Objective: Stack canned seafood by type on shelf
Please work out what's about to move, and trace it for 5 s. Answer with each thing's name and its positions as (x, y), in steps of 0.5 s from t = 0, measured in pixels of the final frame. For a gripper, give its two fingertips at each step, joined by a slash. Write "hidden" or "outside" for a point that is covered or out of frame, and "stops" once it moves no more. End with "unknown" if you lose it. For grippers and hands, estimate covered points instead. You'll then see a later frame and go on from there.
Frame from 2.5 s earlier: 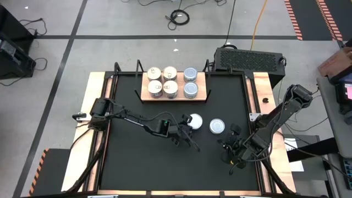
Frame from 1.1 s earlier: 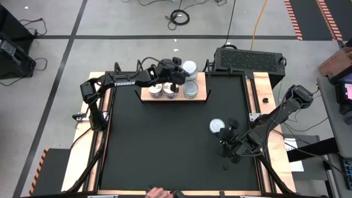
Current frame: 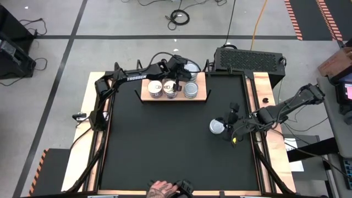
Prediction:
left gripper: (189, 65)/(192, 77) (189, 66)/(192, 78) (189, 66)/(193, 79) (192, 69)/(195, 82) (196, 80)/(199, 93) (203, 103)/(202, 117) (212, 118)/(209, 133) (215, 120)/(213, 135) stops

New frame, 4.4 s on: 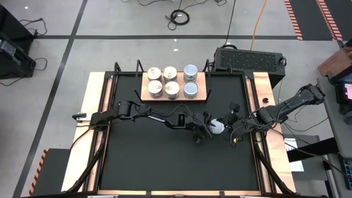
short silver can: (217, 127) (217, 126) (217, 126) (217, 126) (215, 120) (209, 110) (199, 97) (192, 86) stops
left gripper: (217, 119)/(215, 135) (217, 120)/(215, 134) (218, 120)/(215, 133) (218, 120)/(215, 133) (215, 115)/(213, 127) (208, 104)/(207, 117) (199, 92)/(199, 104) (193, 81)/(193, 93) (192, 81)/(192, 94) (190, 80)/(190, 95) (181, 84)/(178, 97)

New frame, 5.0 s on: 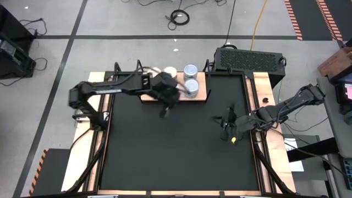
left gripper: (181, 84)/(178, 97) (161, 112)/(160, 113) (150, 113)/(149, 114) (145, 111)/(145, 112) stops
right gripper: (212, 117)/(211, 118) (208, 124)/(208, 125) (218, 113)/(218, 114) (220, 115)/(220, 116) (221, 113)/(221, 114) stops

